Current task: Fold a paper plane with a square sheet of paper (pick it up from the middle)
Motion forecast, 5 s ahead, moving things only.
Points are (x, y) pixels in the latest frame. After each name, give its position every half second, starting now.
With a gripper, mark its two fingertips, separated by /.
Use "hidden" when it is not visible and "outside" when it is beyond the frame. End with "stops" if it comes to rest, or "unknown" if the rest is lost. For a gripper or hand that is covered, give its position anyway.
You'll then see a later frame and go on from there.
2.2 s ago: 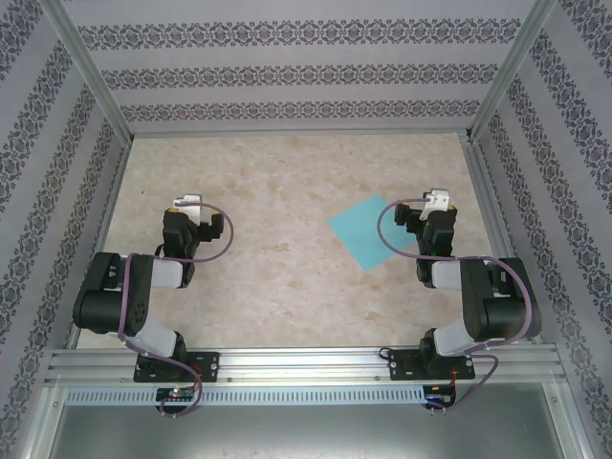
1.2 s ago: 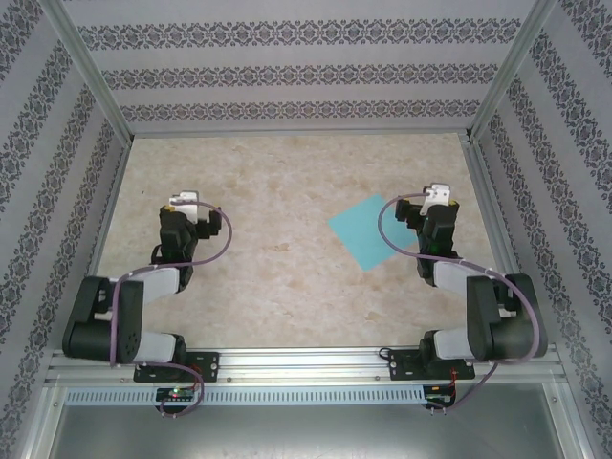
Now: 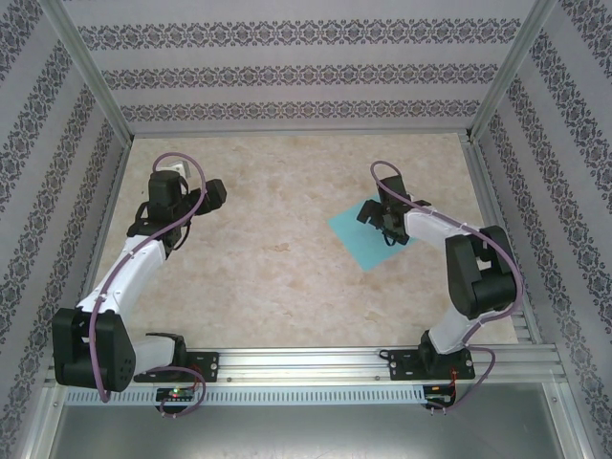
light blue paper sheet: (372, 230) (362, 231) (337, 243) (334, 244) (321, 249) (312, 258) stops
robot's left gripper: (188, 198)/(218, 187) (203, 206)/(230, 193) (228, 234)/(255, 223) (229, 233)/(256, 220) (235, 233)/(261, 220) (229, 236)/(255, 223) (225, 238)/(251, 223) stops
robot's right gripper: (366, 217)/(394, 232) (348, 224)/(375, 240) (317, 249)/(348, 258) (325, 222)/(354, 231) (302, 244)/(331, 243) (298, 244)/(330, 246) (297, 254)/(329, 258) (296, 257)/(328, 260) (297, 257)/(327, 260) (297, 257)/(327, 259) (294, 264)/(326, 265)

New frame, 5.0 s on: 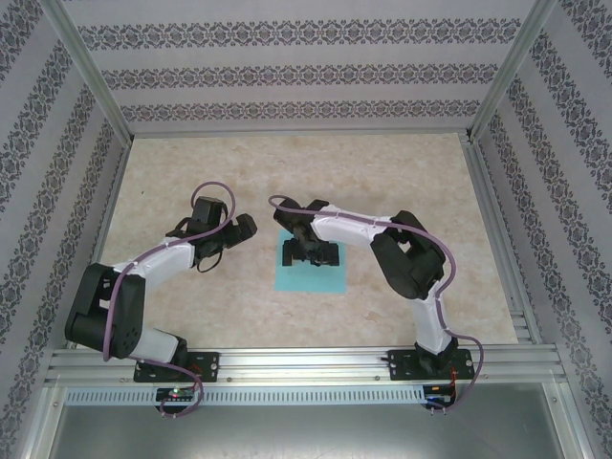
light blue paper sheet: (311, 260) (312, 260) (309, 254) (291, 237) (291, 244) (298, 247) (304, 248) stops
robot's left gripper: (223, 242)/(250, 227) (223, 241)/(249, 227) (229, 243)/(252, 229) (250, 236)/(264, 225) (265, 243)/(277, 235) (277, 247)/(287, 241) (281, 248)/(290, 243) (281, 241)/(289, 237) (292, 238)/(298, 235) (288, 235)/(293, 233) (281, 231)/(287, 229)
robot's right gripper: (294, 264)/(326, 265) (299, 264)/(325, 265) (307, 255)/(314, 257) (289, 234)/(294, 235) (292, 248)/(301, 251) (299, 250)/(318, 254) (308, 251)/(323, 255) stops

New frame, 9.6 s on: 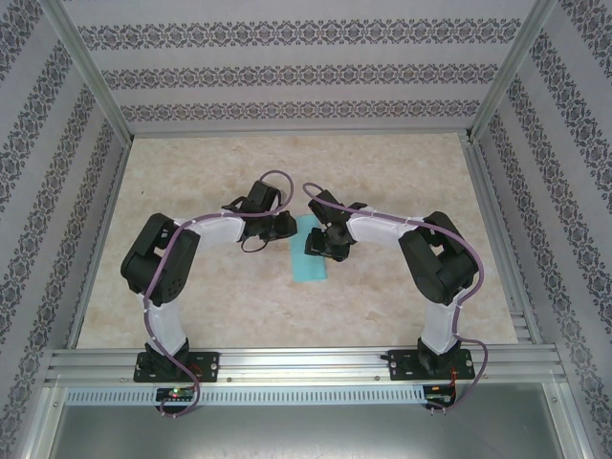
robot's right gripper: (313, 255)/(327, 258) (313, 256)/(327, 259) (313, 256)/(327, 259) (313, 256)/(327, 259) (312, 256)/(327, 259) (312, 256)/(328, 259) (313, 256)/(328, 259) (312, 256)/(328, 259) (312, 256)/(328, 259) (311, 255)/(327, 258) (322, 242)/(339, 247)

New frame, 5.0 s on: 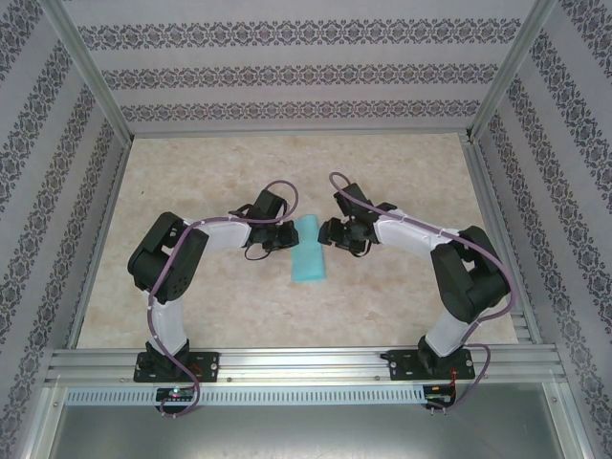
robot's right gripper: (323, 241)/(339, 247) (311, 239)/(312, 240) (307, 244)/(308, 244) (310, 246)/(311, 246) (325, 249)/(326, 249) (307, 236)/(308, 236) (323, 242)/(324, 242) (308, 229)/(309, 229) (318, 228)/(318, 228) (312, 216)/(312, 216) (319, 219)/(319, 219)

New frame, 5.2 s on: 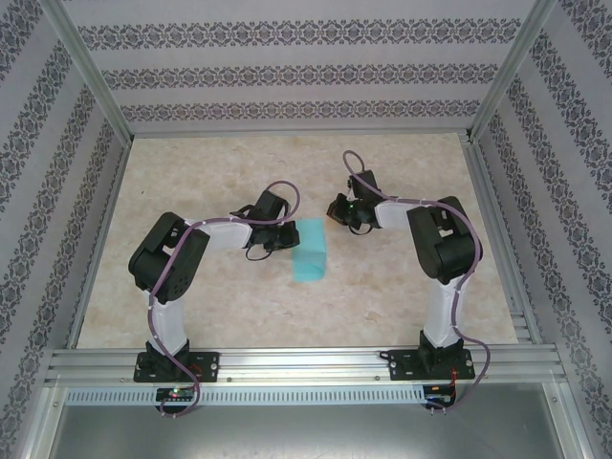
robot's left gripper: (294, 245)/(295, 245) (294, 245)/(295, 244) (294, 244)/(295, 244) (294, 244)/(295, 244) (294, 244)/(295, 244) (294, 245)/(295, 244) (294, 244)/(296, 244) (295, 244)/(296, 243) (294, 226)/(302, 225) (257, 217)/(268, 213) (253, 227)/(264, 223)
robot's right gripper: (328, 214)/(328, 214) (318, 247)/(318, 247) (315, 253)/(316, 254) (317, 258)/(317, 258) (318, 264)/(318, 264) (318, 274)/(319, 274) (319, 281)/(319, 281) (317, 283)/(317, 283) (306, 279)/(306, 279) (299, 240)/(299, 240) (308, 239)/(308, 239)

